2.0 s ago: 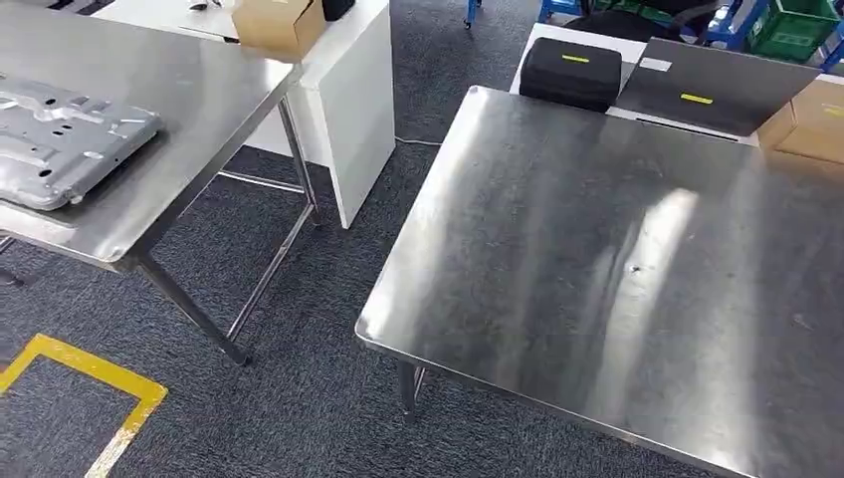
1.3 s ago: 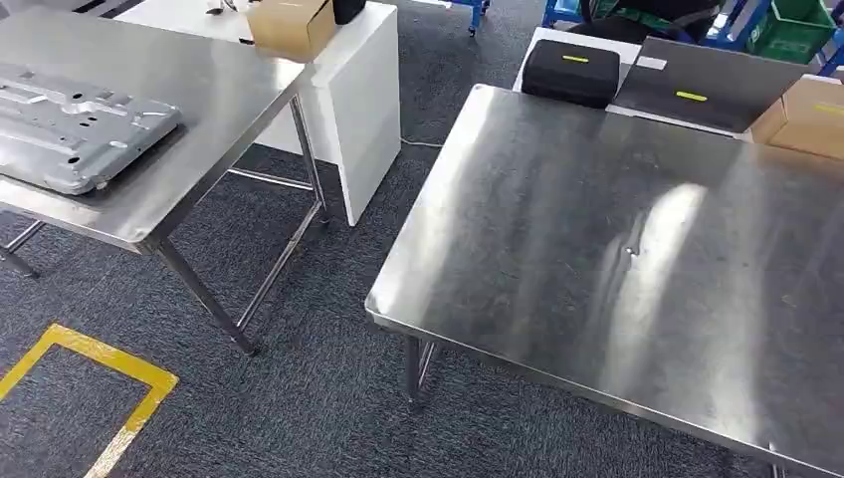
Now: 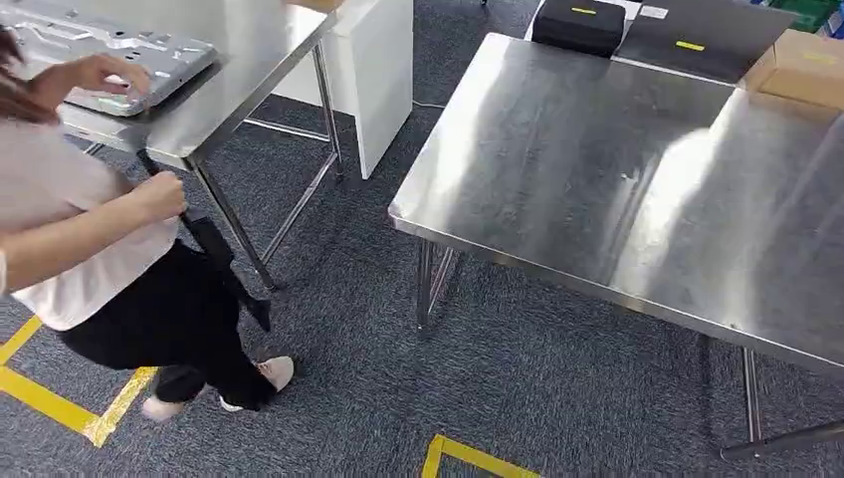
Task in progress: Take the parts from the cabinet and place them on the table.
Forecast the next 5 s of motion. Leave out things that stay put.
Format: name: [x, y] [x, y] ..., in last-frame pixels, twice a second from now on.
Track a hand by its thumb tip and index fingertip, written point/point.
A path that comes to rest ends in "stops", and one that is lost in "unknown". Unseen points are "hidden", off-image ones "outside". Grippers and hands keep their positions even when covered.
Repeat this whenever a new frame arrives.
black plastic bracket: [208, 242] [259, 215] [283, 194] [269, 201] [255, 202] [241, 196] [226, 190] [203, 222] [165, 312] hidden hidden
left hand of woman in pale blouse: [181, 189]/[186, 206] [252, 157]/[252, 171] [287, 137]/[285, 149] [258, 146]/[264, 167] [237, 151]/[244, 176] [226, 148]/[226, 170] [215, 146]/[208, 165] [208, 144]/[196, 161] outside outside outside
right hand of woman in pale blouse: [127, 90]/[146, 91] [273, 55]/[287, 64] [371, 29]/[381, 41] outside outside outside outside [202, 249]/[215, 254] [24, 378]/[40, 379] [33, 281]/[45, 276] outside

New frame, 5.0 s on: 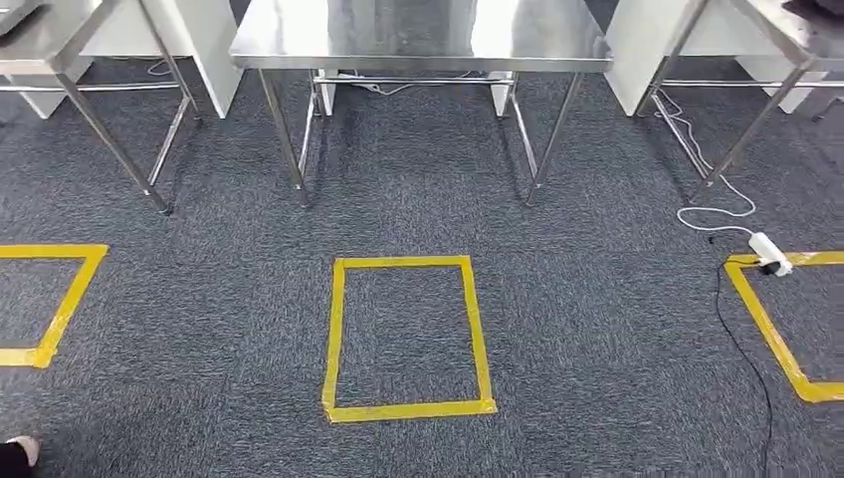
left hand of man in white T-shirt: outside outside outside [793, 226]/[783, 224] [729, 198]/[720, 197] [649, 164]/[641, 163] [570, 129]/[562, 129] [488, 124]/[480, 124] [406, 119]/[398, 118] [324, 114]/[316, 112] [249, 125]/[241, 124]
right hand of man in white T-shirt: outside outside outside outside outside outside [723, 151]/[725, 161] [632, 129]/[636, 139] [542, 107]/[546, 116] [451, 85]/[456, 94] [374, 80]/[382, 89]

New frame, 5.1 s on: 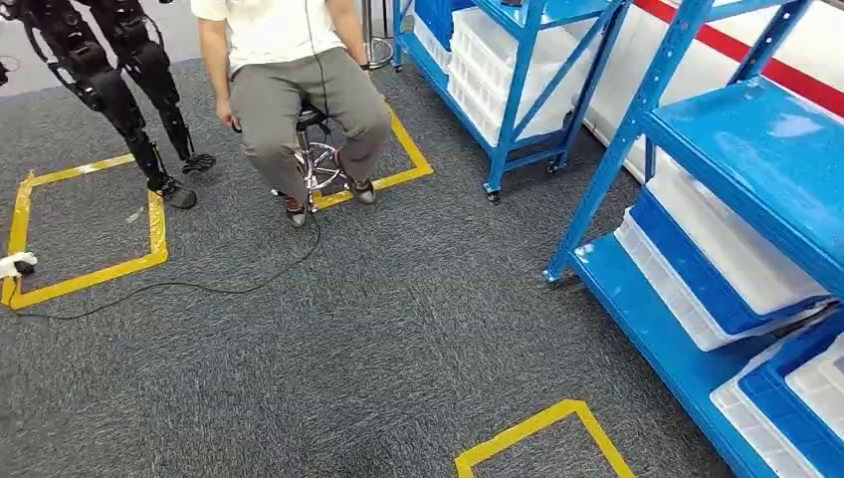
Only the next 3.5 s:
left hand of man in white T-shirt: [233, 127]/[226, 127] [142, 163]/[133, 165] [50, 200]/[41, 202] outside outside outside outside outside
right hand of man in white T-shirt: [359, 79]/[367, 88] [272, 94]/[282, 102] [186, 109]/[196, 116] outside outside outside outside outside

